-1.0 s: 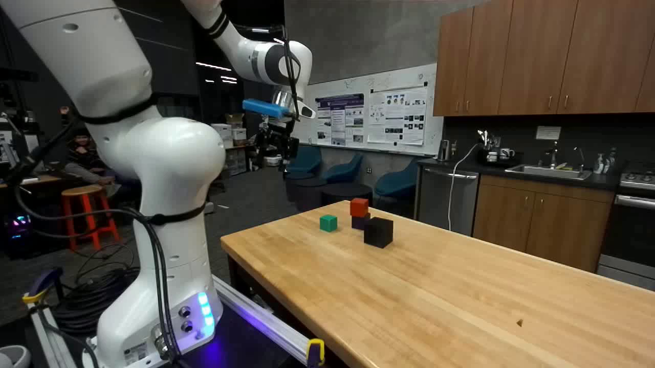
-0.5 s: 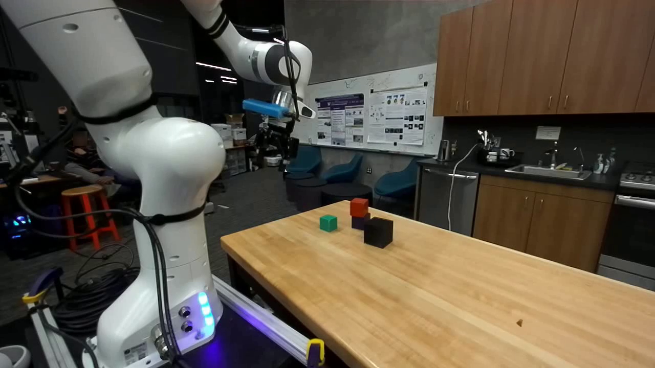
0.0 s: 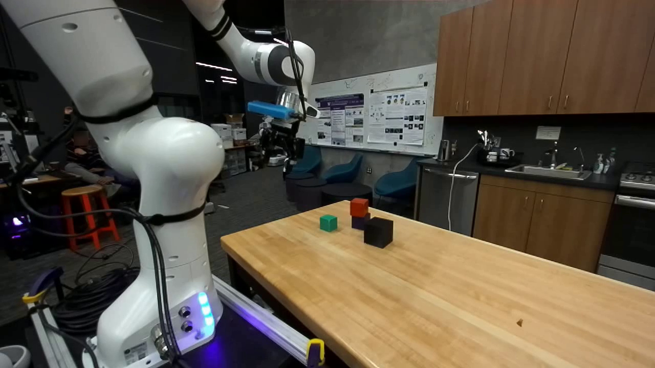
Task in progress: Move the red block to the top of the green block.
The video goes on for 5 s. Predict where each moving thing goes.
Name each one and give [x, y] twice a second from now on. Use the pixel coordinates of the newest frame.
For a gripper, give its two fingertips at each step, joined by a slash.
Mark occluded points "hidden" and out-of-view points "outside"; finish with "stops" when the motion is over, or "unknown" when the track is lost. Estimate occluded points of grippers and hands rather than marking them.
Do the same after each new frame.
red block: [359, 208] [359, 208] [359, 208] [359, 208] [359, 208] [352, 205] [338, 199] [330, 200] [325, 205] stops
gripper: [288, 173]/[266, 165] [317, 181]/[294, 175] [348, 189]/[326, 186] [368, 195]/[345, 194] [370, 204]/[349, 202] [364, 208]/[351, 207] [351, 199]/[338, 198] [328, 205]/[317, 201] [328, 208]/[317, 204] [328, 211]/[317, 208] [331, 212]/[319, 209]

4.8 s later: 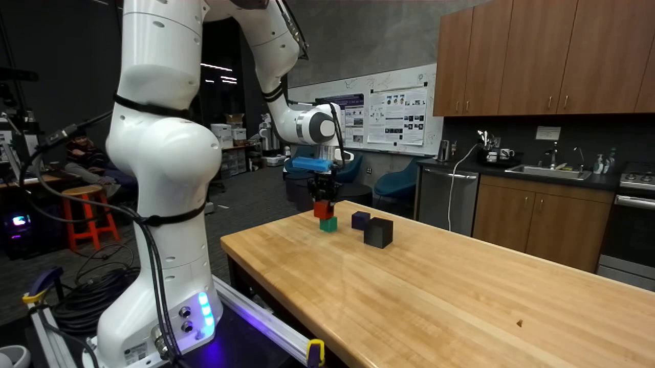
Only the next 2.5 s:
gripper: [330, 212]/[318, 209] [332, 212]/[320, 209] [331, 213]/[319, 211] [333, 213]/[321, 210] [336, 211]/[319, 208] [332, 200]/[312, 195]

